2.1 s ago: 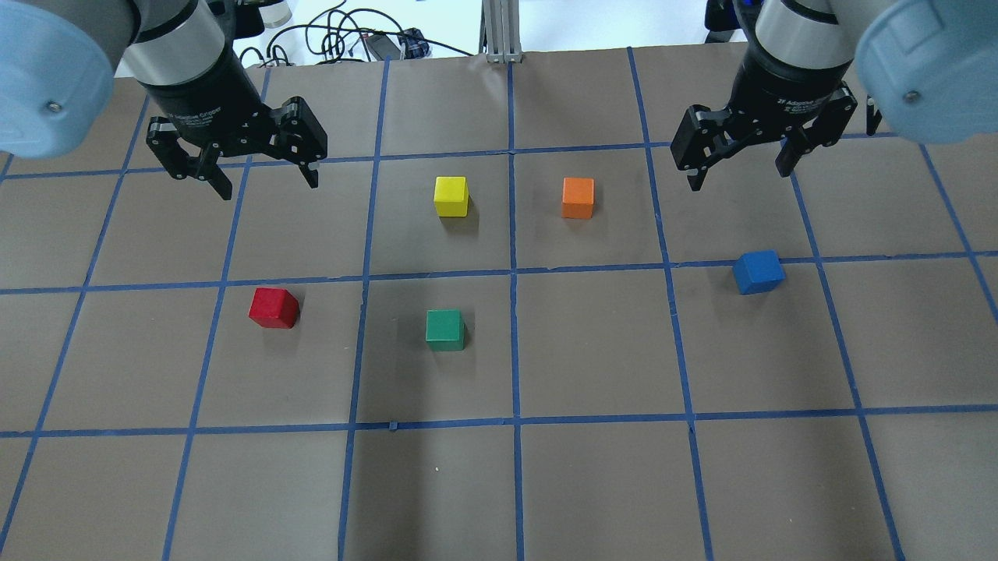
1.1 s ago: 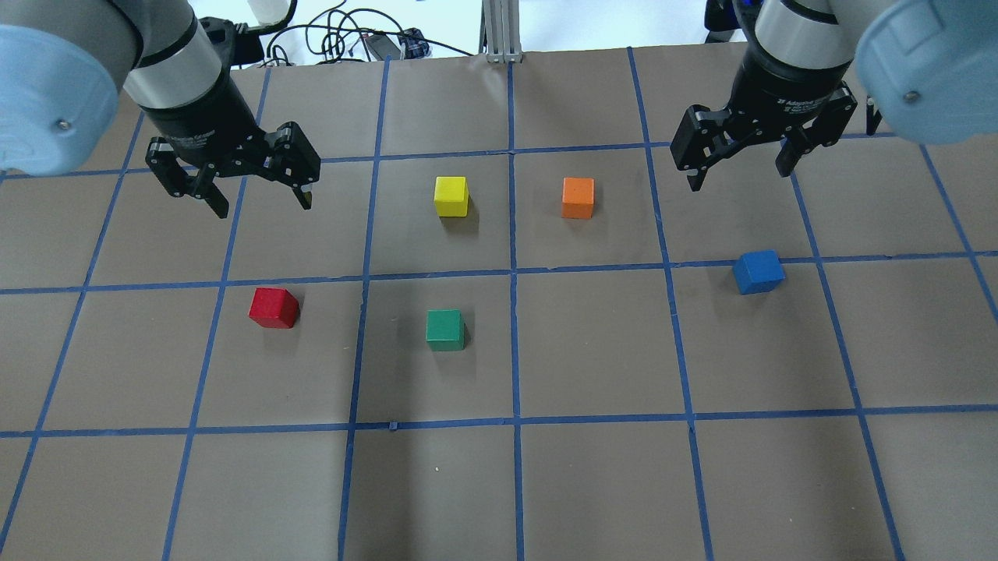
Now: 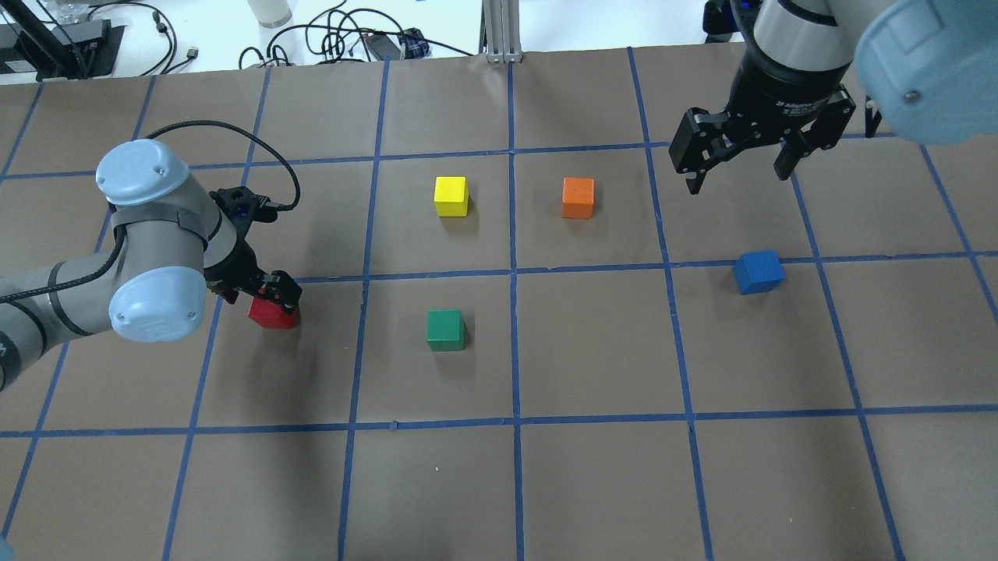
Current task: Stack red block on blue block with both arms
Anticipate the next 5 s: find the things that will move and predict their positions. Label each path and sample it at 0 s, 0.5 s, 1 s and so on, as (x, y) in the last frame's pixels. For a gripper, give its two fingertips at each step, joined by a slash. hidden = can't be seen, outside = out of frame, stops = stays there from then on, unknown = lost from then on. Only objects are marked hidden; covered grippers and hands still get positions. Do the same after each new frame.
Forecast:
red block: (274, 309) (274, 309) (269, 295) (290, 260) (372, 226) (461, 223) (508, 250) (511, 263) (511, 273) stops
robot's left gripper: (237, 298)/(290, 308) (246, 302)/(291, 310) (252, 294)/(282, 300) (275, 256)/(306, 261) (355, 222)/(389, 220) (449, 221)/(483, 216) (490, 249)/(523, 245) (492, 265)/(528, 261) (440, 225)/(496, 218) (311, 167)/(377, 165) (221, 131)/(298, 125)
robot's right gripper: (694, 187)/(776, 174) (695, 187)/(776, 174) (696, 187)/(777, 174) (696, 187)/(777, 174) (696, 187)/(778, 174) (698, 187)/(780, 174) (699, 187)/(781, 174) (699, 188)/(780, 174) (693, 196)/(772, 184) (668, 185)/(742, 175) (581, 198)/(647, 190)

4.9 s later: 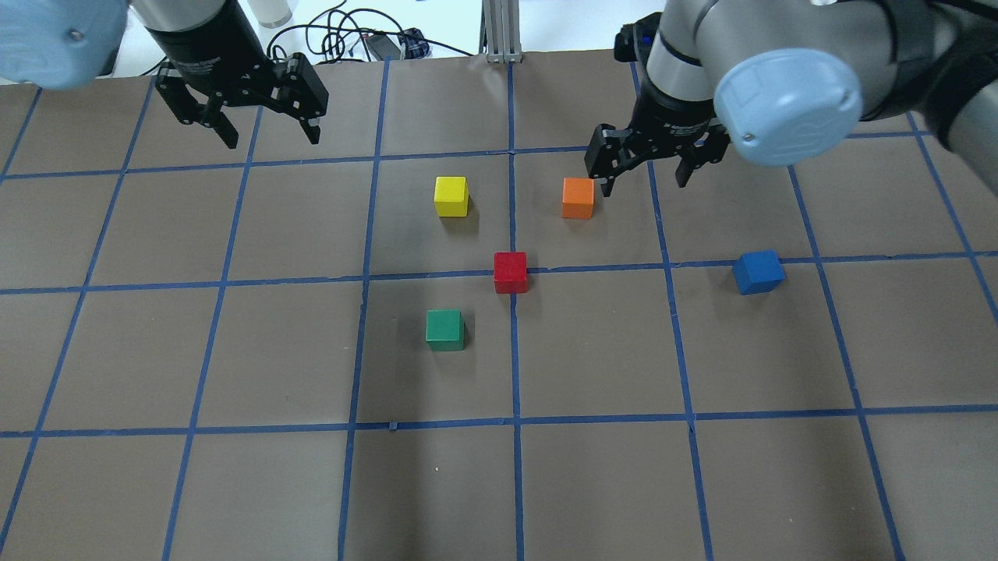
red block: (511, 273) (511, 273) (511, 273) (511, 273) (510, 273) (526, 257) (583, 239) (669, 234) (756, 229) (778, 242) (778, 249)
robot's left gripper: (241, 142)/(315, 138) (190, 118)/(272, 109) (205, 156)/(288, 147) (210, 186)/(293, 178) (211, 187)/(294, 178) (212, 165)/(294, 157) (213, 165)/(295, 157) (213, 167)/(295, 158) (213, 164)/(295, 155) stops
robot's right gripper: (612, 189)/(680, 181) (518, 226)/(580, 216) (493, 251)/(550, 242) (490, 266)/(544, 258) (493, 276)/(535, 270) (495, 266)/(528, 262) (576, 224)/(612, 225) (681, 208)/(718, 208) (742, 225)/(777, 223) (766, 242)/(800, 239) (765, 248)/(798, 244)

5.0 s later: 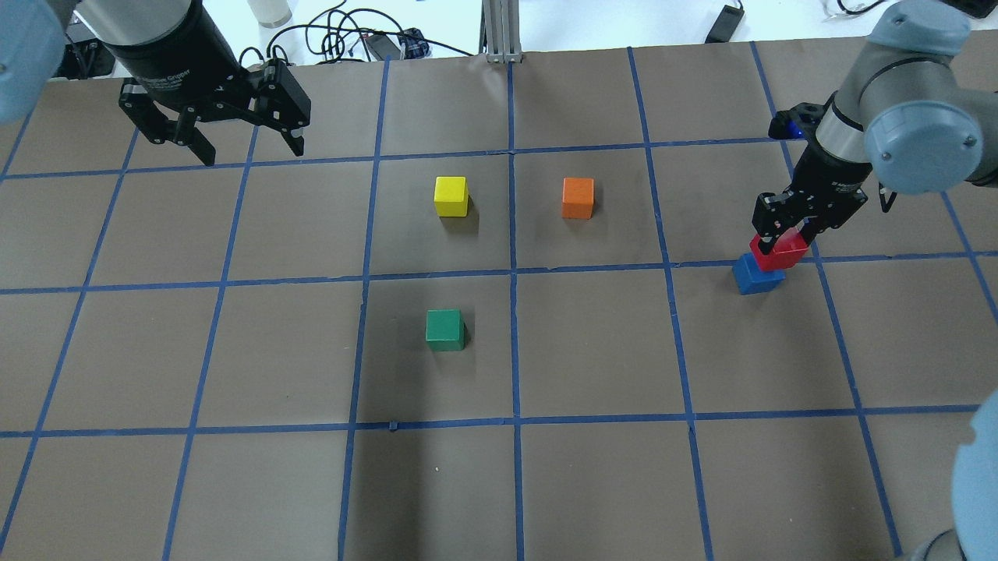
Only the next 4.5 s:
robot's right gripper: (765, 248)/(798, 244) (761, 251)/(794, 247) (760, 255)/(793, 251) (757, 252)/(801, 247) (761, 206)/(822, 198) (710, 173)/(780, 165) (676, 175)/(750, 165) (680, 172)/(756, 164) (712, 169)/(791, 165) (712, 162)/(794, 158)

